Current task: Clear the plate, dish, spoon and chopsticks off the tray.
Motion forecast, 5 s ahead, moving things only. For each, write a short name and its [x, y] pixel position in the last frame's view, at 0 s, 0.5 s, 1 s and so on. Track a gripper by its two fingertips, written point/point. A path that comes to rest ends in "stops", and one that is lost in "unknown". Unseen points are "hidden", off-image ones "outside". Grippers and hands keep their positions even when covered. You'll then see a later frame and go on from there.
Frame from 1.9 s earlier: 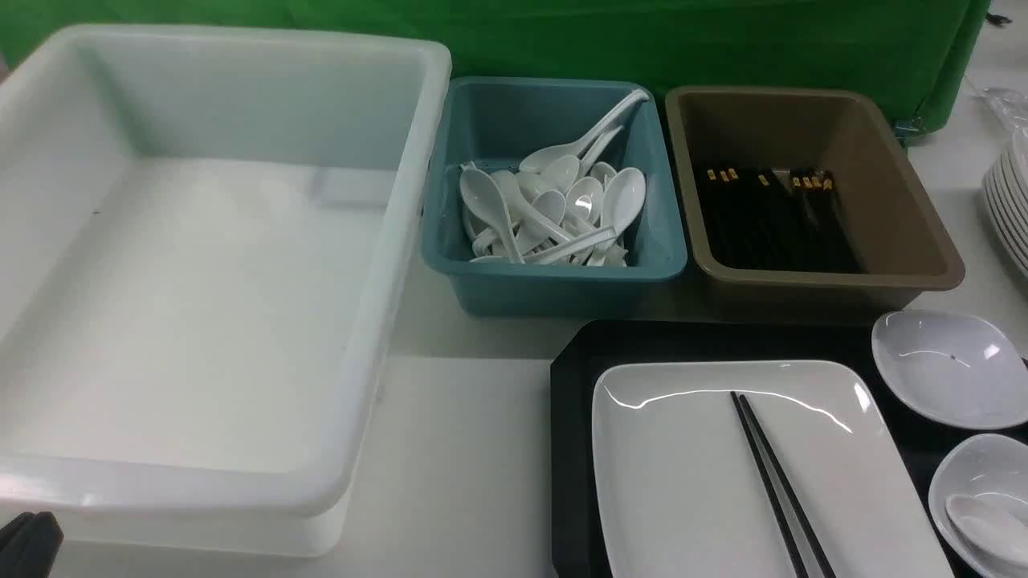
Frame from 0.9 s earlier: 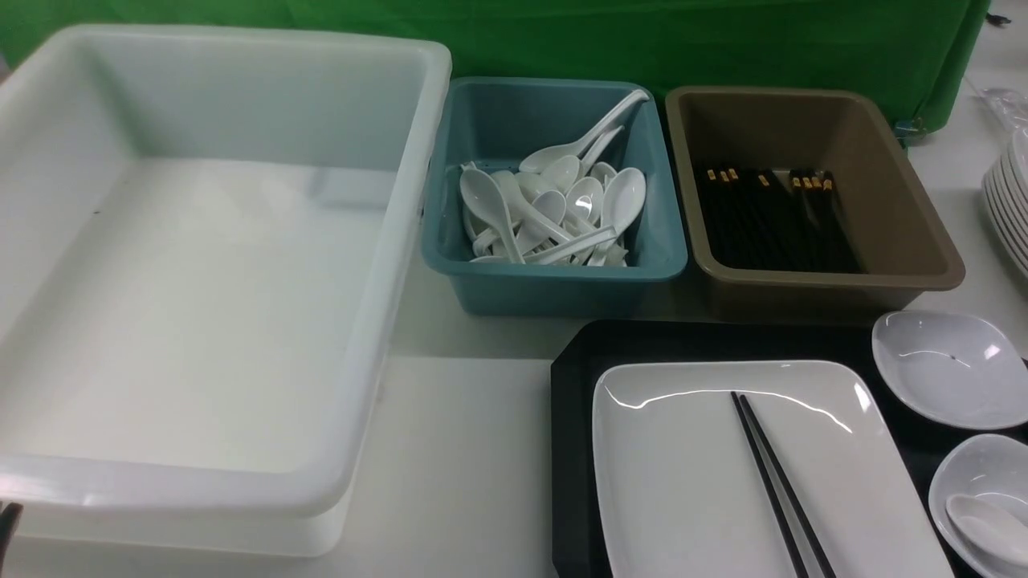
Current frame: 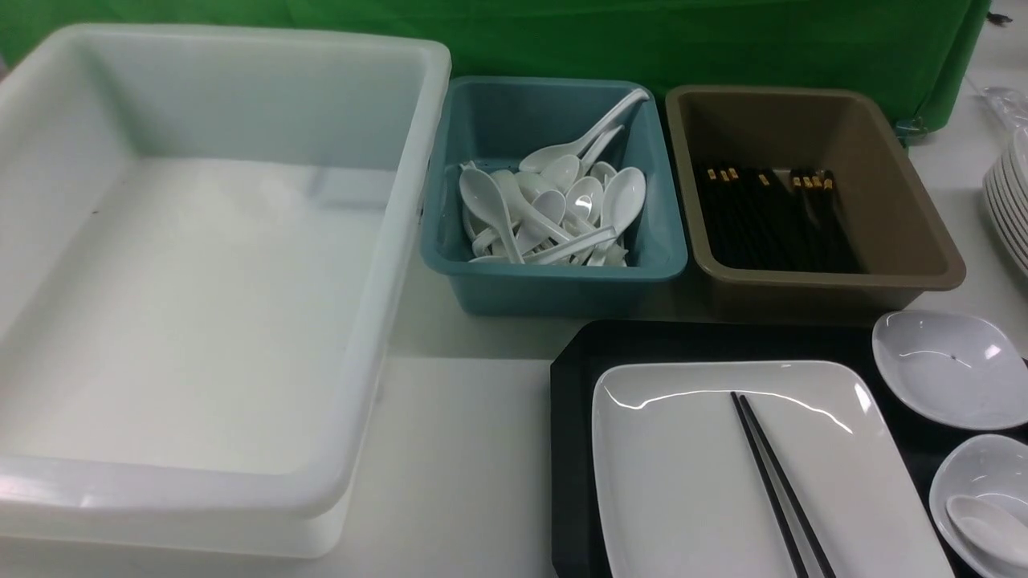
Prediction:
pair of black chopsticks: [784, 488] [784, 488] [784, 492] [784, 495] [796, 482] [856, 186] [833, 200] [824, 222] stops
robot's left gripper: outside outside [138, 402]/[138, 402] [129, 408]/[129, 408] [129, 396]/[129, 396] [179, 385]/[179, 385] stops
robot's right gripper: outside outside [865, 483]/[936, 465] [760, 551]/[831, 526] [800, 539]/[818, 532] [860, 110]/[880, 108] [778, 153]/[832, 146] outside outside outside outside

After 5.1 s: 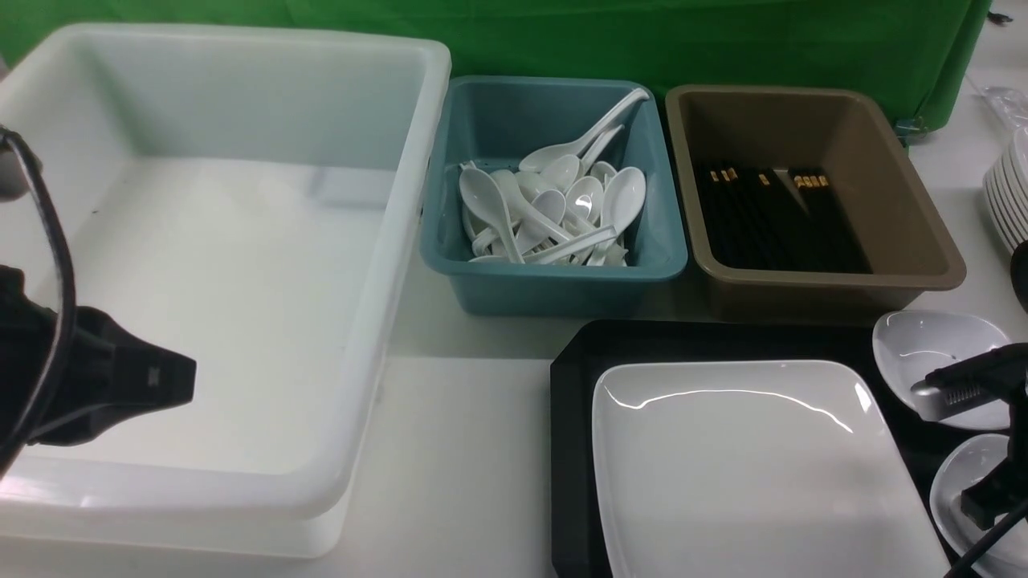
white soup spoon: [994, 528] [996, 446] [794, 316] [591, 187] [498, 139] [485, 133] stops
small white dish: [991, 504] [991, 504] [991, 504] [991, 504] [991, 504] [991, 504] [991, 504] [1000, 504] [1017, 502] [1014, 495] [888, 390]
white square plate: [761, 480] [761, 480] [761, 480] [761, 480] [761, 480] [761, 480] [761, 480] [761, 480] [784, 486] [798, 490] [798, 490]
black serving tray: [794, 456] [794, 456] [794, 456] [794, 456] [794, 456] [794, 456] [794, 456] [794, 456] [806, 461] stops
robot's left gripper: [178, 382]/[179, 382] [178, 382]/[179, 382] [178, 367]/[179, 367] [179, 360]/[180, 360] [179, 359]/[180, 359] [180, 363]/[181, 363] [181, 374]/[182, 374] [179, 361]/[181, 362] stops
robot's right gripper: outside outside [867, 176]/[873, 176] [600, 80]/[615, 82] [815, 123]/[826, 120] outside outside outside outside [1000, 527]/[1012, 524] [906, 392]/[913, 389]

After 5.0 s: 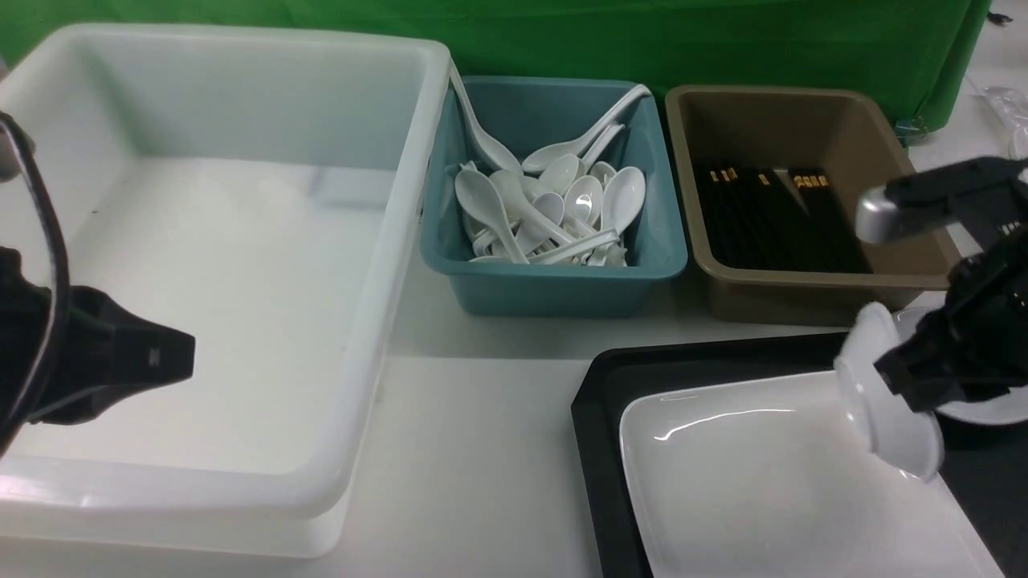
small white dish: [888, 390] [716, 281] [350, 174] [249, 294] [226, 354] [205, 385] [196, 405] [203, 409] stops
small white dish: [961, 366] [961, 366] [961, 366] [961, 366] [961, 366] [961, 366] [961, 366] [961, 366] [964, 363] [987, 367] [986, 365]
robot's left gripper: [178, 358]/[179, 358] [37, 361]/[39, 361] outside outside outside [31, 321]/[32, 321] [149, 339]/[150, 339] [147, 323]/[149, 323] stops
robot's right gripper: [906, 392]/[913, 389] [750, 281]/[757, 278] [372, 142]/[379, 137] [249, 319]/[254, 312] [234, 380]/[266, 335] [514, 101]/[518, 98] outside [933, 408]/[991, 392] [959, 430]/[1010, 400] [934, 439]/[976, 410] [942, 391]/[949, 386]

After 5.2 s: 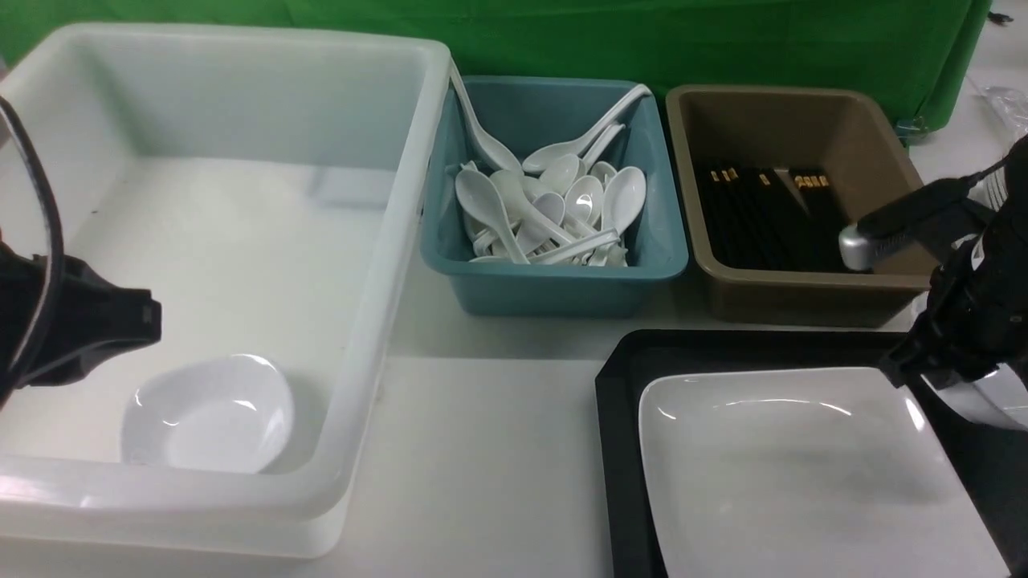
small white dish: [980, 363] [620, 136] [257, 224] [211, 367] [220, 402] stops
white square plate: [813, 483] [813, 483] [813, 483] [813, 483] [813, 483] [813, 483] [805, 482] [784, 478] [794, 460] [824, 407] [810, 275]
robot's left gripper: [146, 322]/[148, 322] [38, 286]/[40, 286] outside outside outside outside outside outside outside outside outside
robot's right gripper: [933, 376]/[940, 372] [597, 156]/[603, 151] [208, 292]/[214, 285] [184, 396]/[193, 383] [160, 407]/[205, 355] [809, 143]/[812, 141] [981, 511]/outside outside [969, 557]/[985, 560] [1024, 467]/outside outside

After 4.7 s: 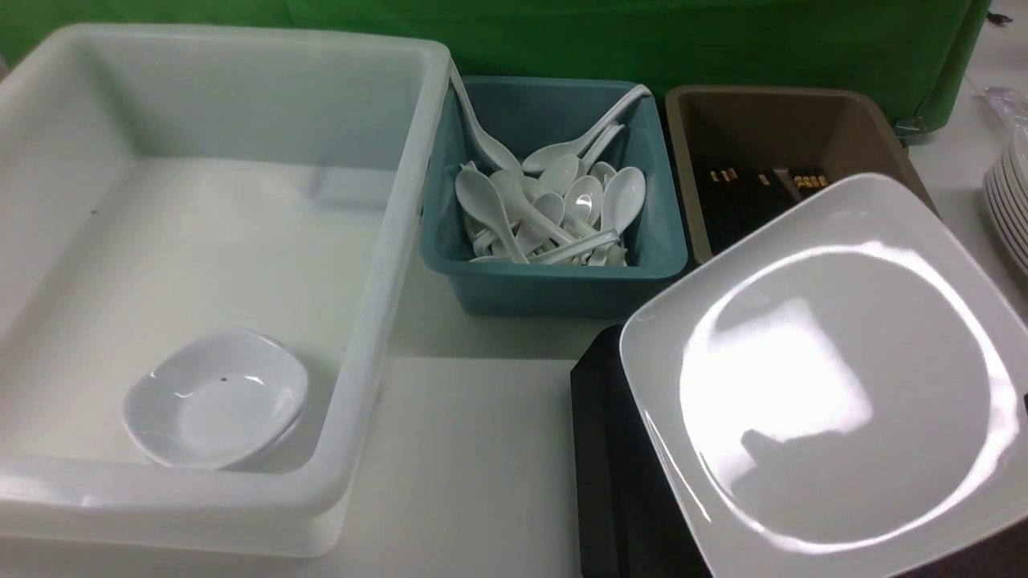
white square plate: [835, 379] [794, 206] [514, 131] [234, 56] [199, 130] [205, 126] [238, 169] [238, 239] [162, 285] [155, 278] [160, 269]
robot's left gripper: outside outside outside outside outside outside outside outside outside outside/[0, 317] [61, 357]/[63, 357]
robot's right gripper: outside [991, 218]/[997, 220] [660, 13]/[665, 16] [396, 56]/[401, 59] [352, 134]/[357, 135] [354, 136]/[359, 138] [348, 143]/[362, 149] [350, 135]/[367, 145] [345, 120]/[371, 135] [505, 71]/[508, 70] [636, 71]/[639, 70]

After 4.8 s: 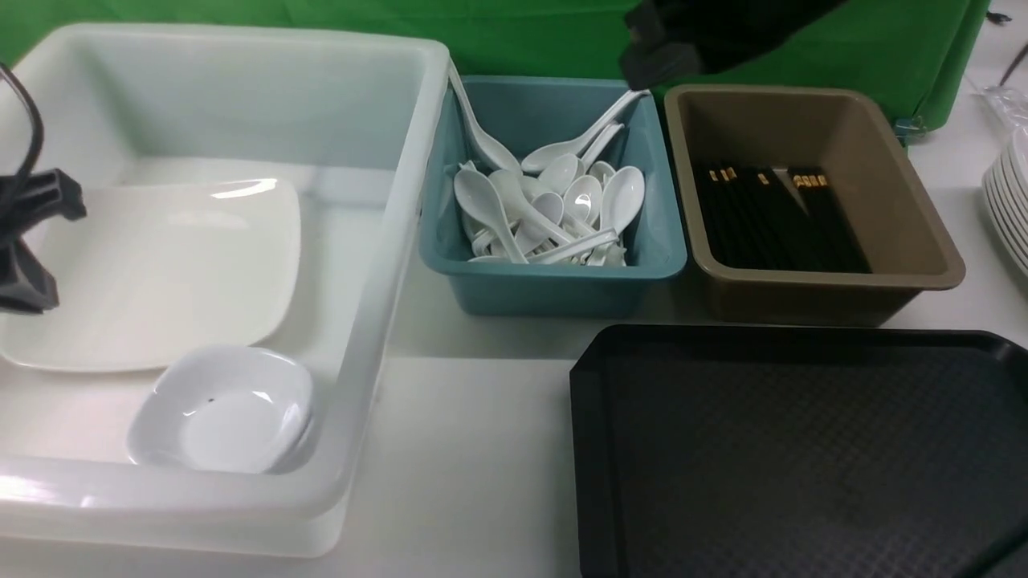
white square plate: [157, 275] [163, 263] [168, 252] [175, 239] [183, 224] stops
robot's left gripper: [50, 297]/[52, 296] [82, 367]/[83, 367] [103, 388]/[105, 388] [116, 304]/[117, 304] [197, 171]/[199, 171] [10, 171]/[12, 172] [53, 423]/[55, 424] [48, 422]/[50, 422] [12, 428]/[14, 428] [19, 520]/[21, 520] [13, 512]/[15, 512]
robot's right gripper: [630, 70]/[633, 69] [637, 71]/[639, 70] [636, 72]/[639, 70] [637, 78]/[641, 77] outside outside outside outside outside outside outside

